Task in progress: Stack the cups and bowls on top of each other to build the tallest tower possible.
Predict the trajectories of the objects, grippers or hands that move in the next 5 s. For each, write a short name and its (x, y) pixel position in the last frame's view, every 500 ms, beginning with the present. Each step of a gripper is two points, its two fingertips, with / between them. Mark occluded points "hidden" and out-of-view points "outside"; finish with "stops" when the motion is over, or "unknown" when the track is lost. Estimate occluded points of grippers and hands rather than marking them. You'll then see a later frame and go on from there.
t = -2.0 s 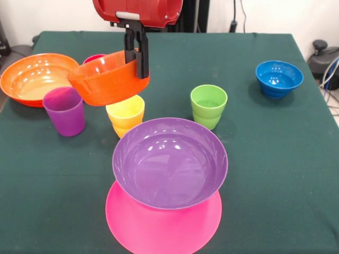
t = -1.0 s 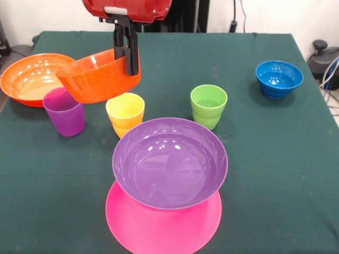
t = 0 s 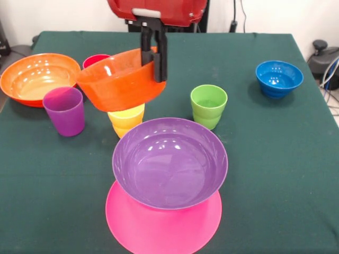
small orange bowl: (121, 80) (139, 98) (145, 136) (157, 148) (171, 147) (168, 145) (164, 143) (168, 141) (185, 142) (185, 148) (154, 151)
gripper: (150, 77)/(150, 77) (178, 94)/(178, 94) (184, 129)/(184, 129) (194, 153)/(194, 153) (209, 152)/(209, 152) (211, 151)/(211, 151) (203, 149)/(203, 149) (203, 148)/(203, 148) (223, 147)/(223, 147) (230, 158)/(230, 158) (191, 165)/(191, 165)

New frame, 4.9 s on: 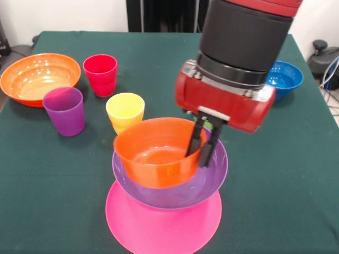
small orange bowl: (160, 152) (130, 148) (122, 144) (136, 142) (145, 139) (143, 136) (146, 132) (154, 129) (158, 131) (156, 138) (156, 143)
gripper: (200, 164)/(200, 164) (168, 162)/(168, 162) (158, 159)/(158, 159) (174, 158)/(174, 158) (184, 154)/(184, 154) (184, 152)/(184, 152) (181, 147)/(181, 147) (192, 144)/(192, 144) (197, 144)/(197, 144) (191, 153)/(191, 153) (190, 158)/(190, 158)

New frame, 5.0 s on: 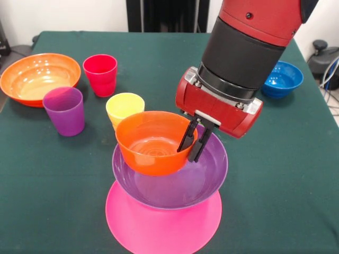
small orange bowl: (156, 143) (156, 143) (156, 147) (160, 151) (167, 151) (171, 151) (169, 152) (168, 165) (167, 168) stops
gripper: (189, 158)/(189, 158) (190, 159)/(190, 159) (188, 164)/(188, 164) (193, 168)/(193, 168) (199, 166)/(199, 166) (204, 167)/(204, 167) (200, 168)/(200, 168) (212, 178)/(188, 163) (214, 180)/(188, 165) (218, 180)/(192, 165) (229, 162)/(200, 146)

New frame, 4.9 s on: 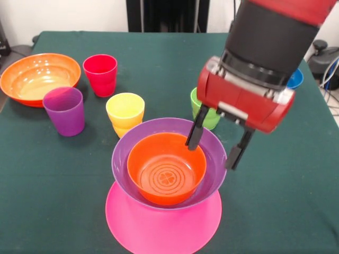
gripper: (227, 167)/(198, 151) (235, 133)/(203, 118) (222, 101)/(192, 89) (176, 96)/(150, 84) (122, 96)/(100, 83) (97, 99)/(78, 87) (97, 109)/(80, 98) (110, 110)/(94, 100) (118, 104)/(103, 95) (124, 104)/(108, 95) (114, 103)/(99, 95)

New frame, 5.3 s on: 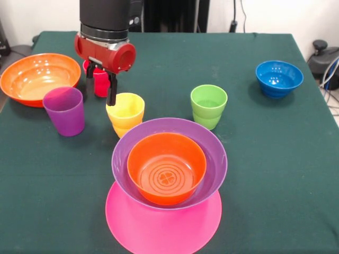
yellow cup: (126, 115) (126, 115) (126, 115) (128, 116) (132, 116) (126, 111) (129, 93) (145, 70) (171, 51) (190, 51) (191, 81)
gripper: (109, 104)/(94, 96) (118, 108)/(103, 101) (119, 113)/(105, 106) (118, 116)/(116, 115) (121, 118)/(121, 118) (115, 112)/(115, 112) (120, 90)/(120, 90) (133, 69)/(133, 69) (159, 51)/(159, 51) (164, 60)/(164, 60) (162, 100)/(162, 100)

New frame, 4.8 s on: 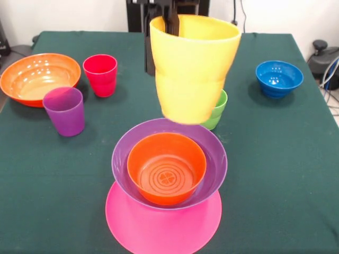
yellow cup: (192, 66) (188, 117) (181, 149) (173, 153) (154, 155) (141, 156) (149, 154) (145, 153) (138, 151) (146, 150) (150, 147)
gripper: (163, 75)/(163, 75) (159, 128)/(159, 128) (154, 153)/(154, 153) (148, 158)/(148, 158) (134, 158)/(134, 158) (118, 161)/(118, 161) (128, 158)/(128, 158) (127, 156)/(127, 156) (119, 155)/(119, 155) (129, 154)/(129, 154) (132, 150)/(132, 150)

